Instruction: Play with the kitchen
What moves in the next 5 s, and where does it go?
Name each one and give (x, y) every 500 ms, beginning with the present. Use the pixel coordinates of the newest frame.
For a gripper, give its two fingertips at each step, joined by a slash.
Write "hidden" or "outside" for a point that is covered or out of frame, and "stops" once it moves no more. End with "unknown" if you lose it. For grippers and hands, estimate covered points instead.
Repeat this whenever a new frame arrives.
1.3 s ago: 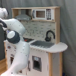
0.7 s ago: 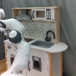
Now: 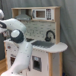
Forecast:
small silver metal pot: (9, 33) (9, 34) (10, 34) (10, 35) (11, 35) (11, 36) (13, 36) (17, 35) (22, 35) (27, 35) (32, 36)
robot gripper: (5, 35)/(7, 34) (5, 36)/(7, 34) (6, 36)/(7, 35) (7, 37)/(8, 36) (7, 38)/(9, 36) (8, 38)/(9, 37) (9, 39)/(10, 37) (13, 37)/(14, 36) (18, 37)/(19, 36) (23, 38)/(24, 37) (28, 38)/(29, 37)

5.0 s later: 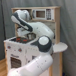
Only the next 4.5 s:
small silver metal pot: (32, 36) (34, 36) (37, 37) (42, 40) (46, 43) (47, 45) stops
robot gripper: (28, 38)/(29, 37) (30, 38)/(31, 37) (33, 38)/(34, 37) (38, 41)/(39, 40) (43, 44)/(44, 43) (44, 45)/(45, 45) (44, 46)/(46, 45) (44, 46)/(46, 45) (42, 46)/(47, 44) (41, 45)/(47, 43)

